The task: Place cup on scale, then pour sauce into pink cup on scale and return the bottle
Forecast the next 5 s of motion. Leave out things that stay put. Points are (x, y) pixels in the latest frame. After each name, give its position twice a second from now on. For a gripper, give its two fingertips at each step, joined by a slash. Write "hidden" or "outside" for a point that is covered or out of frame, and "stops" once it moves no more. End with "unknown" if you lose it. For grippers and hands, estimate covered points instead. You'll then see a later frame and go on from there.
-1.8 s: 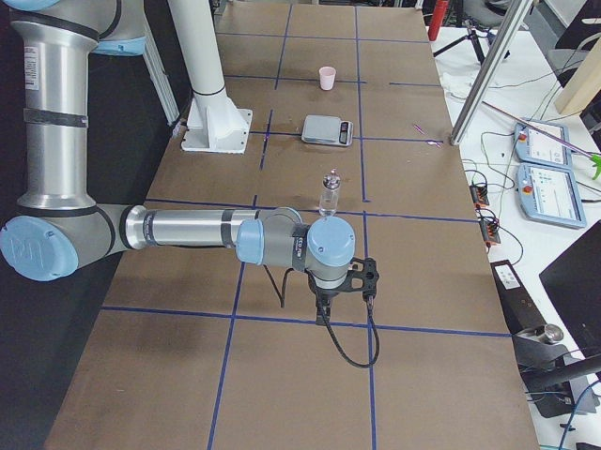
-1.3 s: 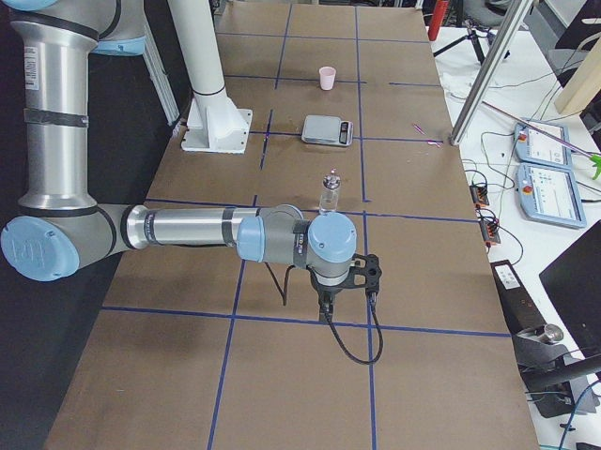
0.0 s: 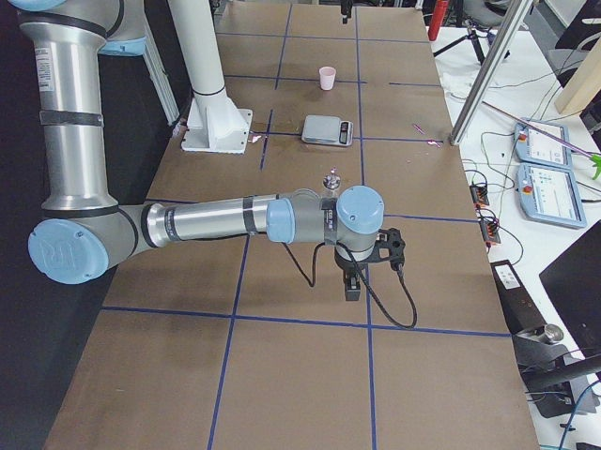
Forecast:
pink cup: (327, 78) (327, 78) (327, 78) (327, 78) (326, 77) (325, 76) (324, 79) (325, 90) (326, 101) (325, 112) (324, 118)
robot's left gripper: (351, 18)/(347, 24) (341, 42)/(343, 49) (331, 57)/(333, 66) (327, 63)/(329, 72) (326, 65)/(327, 74) (326, 72)/(326, 72) (326, 66)/(326, 66) (333, 71)/(333, 71) (323, 96)/(323, 96) (323, 109)/(323, 109) (322, 112)/(322, 112)
robot's right gripper: (347, 260)/(350, 293) (348, 257)/(351, 290) (349, 255)/(353, 288) (350, 255)/(354, 288) (350, 255)/(354, 288) (350, 255)/(354, 288) (350, 255)/(354, 287) (351, 251)/(355, 284) (354, 248)/(359, 280) stops

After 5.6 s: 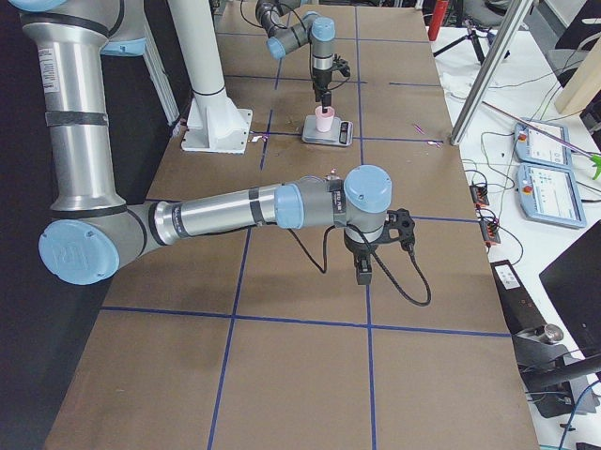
robot's left gripper: (319, 103)/(324, 113) (317, 92)/(322, 103) (331, 62)/(333, 72) (354, 29)/(353, 40) (363, 3)/(358, 14) outside/(352, 1) outside outside stops
robot's right gripper: (357, 245)/(361, 277) (358, 239)/(363, 272) (354, 182)/(354, 211) (333, 140)/(328, 165) (315, 142)/(310, 164) (311, 162)/(307, 183) (314, 179)/(312, 200) (317, 181)/(315, 201) (321, 183)/(319, 202) (323, 187)/(322, 205) (330, 189)/(328, 206)

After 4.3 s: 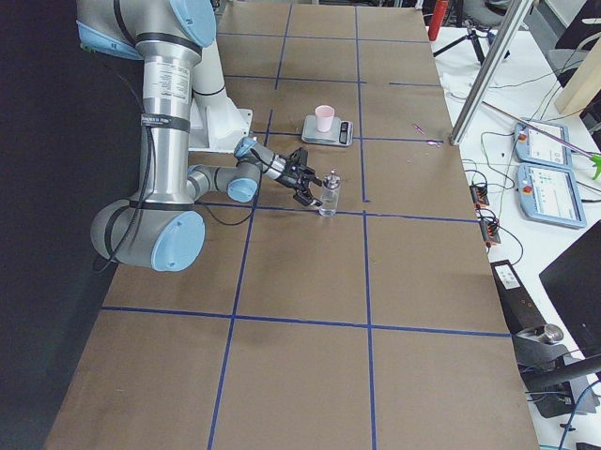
clear glass sauce bottle with metal spout: (330, 195) (330, 195) (330, 195) (332, 193) (336, 189) (341, 168) (342, 146) (341, 127) (336, 119) stops
robot's right gripper: (323, 186)/(321, 205) (327, 188)/(325, 206) (334, 190)/(332, 207) (337, 189)/(336, 206) (345, 187)/(345, 199) (349, 164)/(351, 175) (352, 139)/(356, 147) (345, 127)/(351, 128) (341, 124)/(348, 119) (344, 130)/(350, 120) (342, 132)/(347, 118)

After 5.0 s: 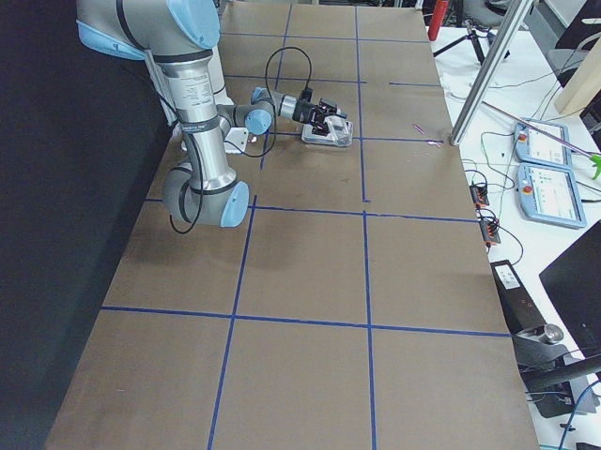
clear glass sauce bottle with metal spout: (335, 123) (337, 119) (338, 115) (339, 111) (340, 107) (339, 108) (338, 112) (337, 115) (335, 117) (333, 119) (331, 122)
robot's right gripper: (342, 132)/(347, 118) (343, 125)/(347, 109) (345, 122)/(348, 105) (346, 119)/(349, 101) (347, 116)/(349, 98) (347, 115)/(349, 97) (346, 116)/(349, 98) (344, 120)/(346, 104) (341, 123)/(344, 109) (338, 120)/(342, 109) (334, 105)/(339, 101)

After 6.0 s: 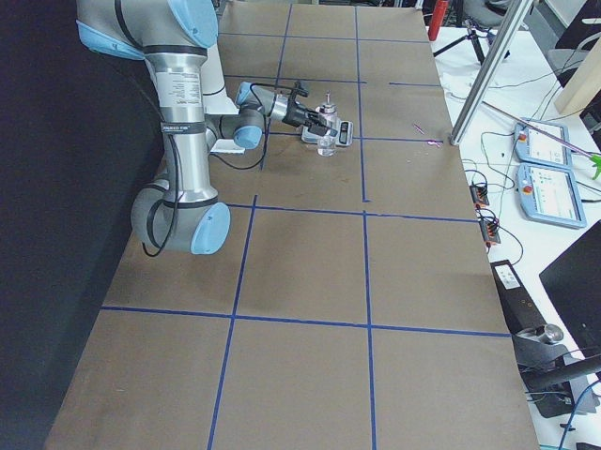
clear glass sauce bottle with metal spout: (327, 128) (327, 145) (328, 161) (329, 176) (330, 183) (331, 190) (331, 193) (331, 194) (329, 195) stops
robot's right gripper: (334, 126)/(337, 134) (337, 141)/(340, 151) (336, 157)/(338, 169) (337, 175)/(338, 187) (340, 189)/(340, 201) (340, 189)/(340, 202) (338, 189)/(339, 203) (336, 187)/(336, 205) (328, 184)/(329, 200) (313, 186)/(313, 200) (299, 179)/(298, 192)

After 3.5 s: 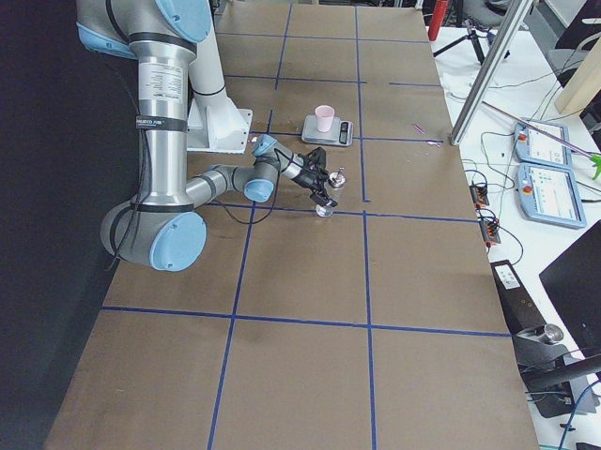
robot's right gripper: (336, 187)/(336, 205) (329, 184)/(329, 200) (313, 186)/(313, 200) (299, 180)/(298, 193) (292, 165)/(294, 179) (313, 178)/(321, 198) (333, 236)/(345, 263) (336, 283)/(349, 313) (333, 292)/(343, 323) stops

